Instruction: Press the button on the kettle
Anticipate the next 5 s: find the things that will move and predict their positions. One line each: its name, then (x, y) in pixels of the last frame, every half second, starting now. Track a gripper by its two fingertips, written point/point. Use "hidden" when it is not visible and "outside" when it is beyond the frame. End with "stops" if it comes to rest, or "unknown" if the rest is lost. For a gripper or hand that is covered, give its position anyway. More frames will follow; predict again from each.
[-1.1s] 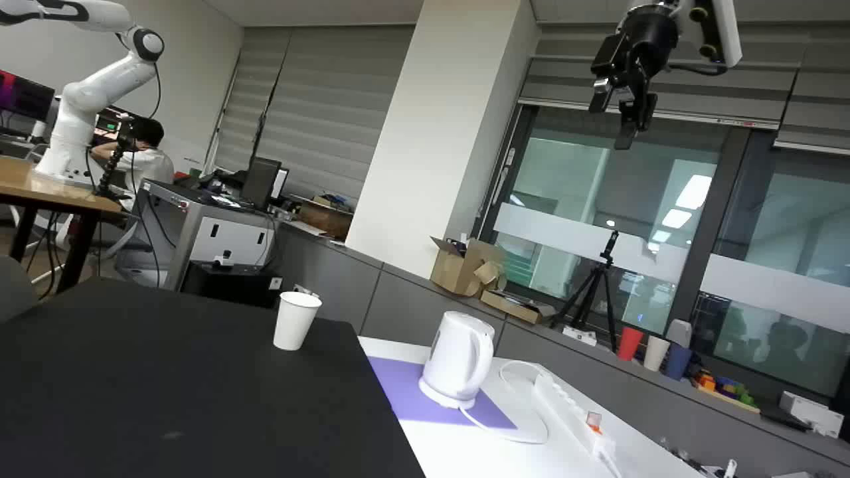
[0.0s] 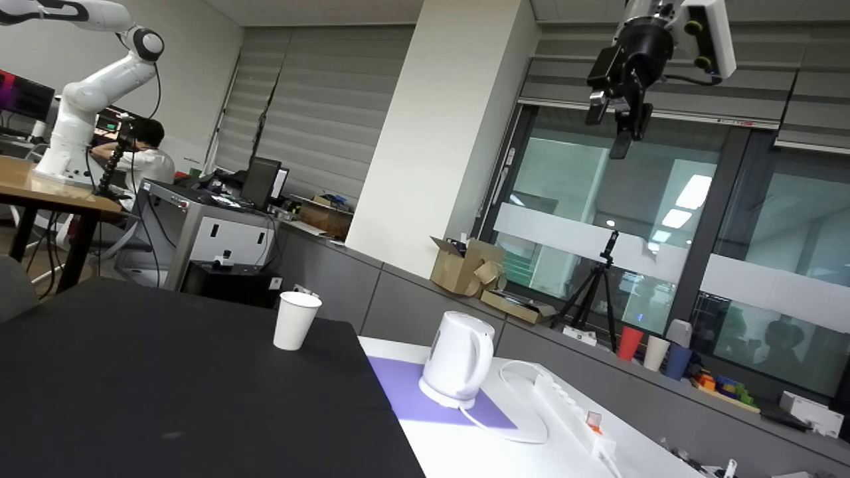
gripper: (614, 157)/(593, 125) (588, 216)/(576, 206) (561, 265)/(561, 265) (560, 262)/(560, 262) (552, 273)/(552, 273) (517, 314)/(517, 313) (498, 331)/(498, 331) (497, 331)/(497, 331) (499, 336)/(498, 336) (497, 340)/(497, 340) (490, 336)/(490, 336)

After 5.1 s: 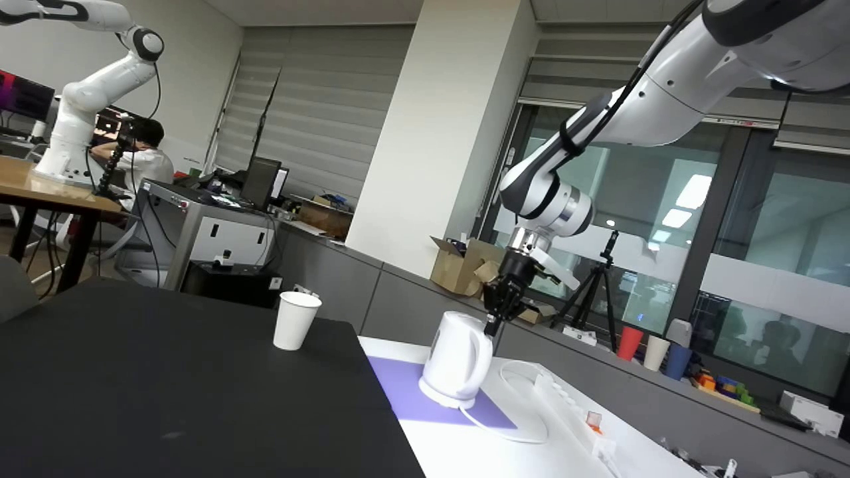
gripper: (489, 336)/(489, 335) (485, 331)/(485, 331) (485, 330)/(484, 330) (490, 334)/(489, 334) (490, 337)/(490, 337) (489, 341)/(488, 340) (487, 337)/(487, 337) (486, 324)/(486, 324) (498, 291)/(497, 291) (508, 293)/(495, 290) (517, 291)/(492, 284)

